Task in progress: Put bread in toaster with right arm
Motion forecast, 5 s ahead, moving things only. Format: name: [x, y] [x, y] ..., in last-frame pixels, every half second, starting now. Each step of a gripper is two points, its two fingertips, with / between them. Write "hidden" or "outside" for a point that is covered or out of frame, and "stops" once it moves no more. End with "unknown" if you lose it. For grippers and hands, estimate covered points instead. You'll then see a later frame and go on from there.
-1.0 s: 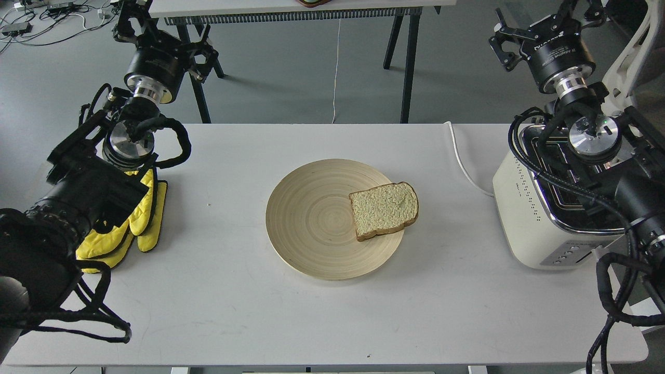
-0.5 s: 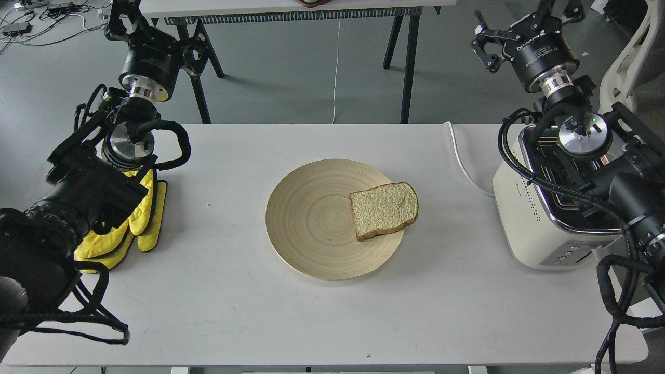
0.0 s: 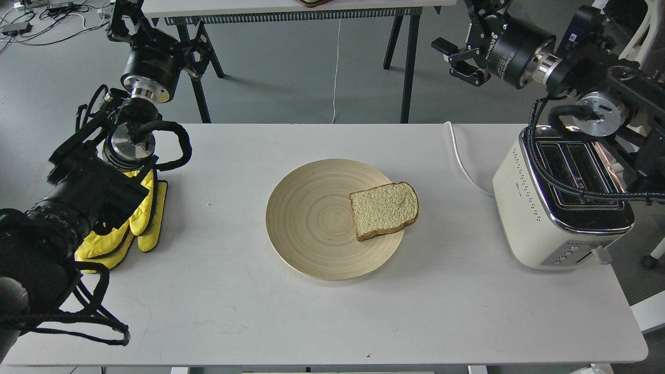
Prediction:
slice of bread: [383, 210] [383, 210] [383, 210] [381, 211] [375, 213] [377, 204] [387, 197] [390, 205] [414, 168] [494, 99] [579, 123]
round wooden plate: [336, 219] [336, 219] [336, 219] [336, 219] [336, 219] [336, 214] [345, 207] [345, 212] stops
robot's right gripper: outside/[438, 40] [387, 107]/[420, 115] [394, 174]/[424, 177] [394, 197]/[415, 199] [398, 200]/[405, 201] [405, 192]/[405, 192] [414, 184]/[415, 184] [415, 191]/[415, 191] [424, 159]/[424, 159] [517, 69]/[517, 69] [624, 88]/[624, 88]

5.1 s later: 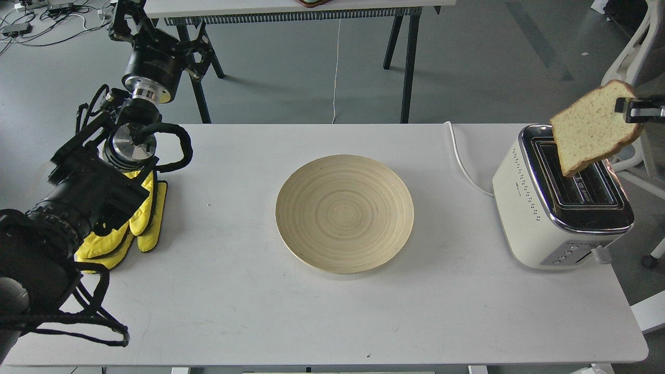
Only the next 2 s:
slice of bread: [594, 128] [584, 157] [560, 170] stops
robot's right gripper: [627, 98]/[627, 98] [614, 133]/[614, 133] [577, 128]/[628, 124] [526, 16]/[550, 51] outside/[486, 11]

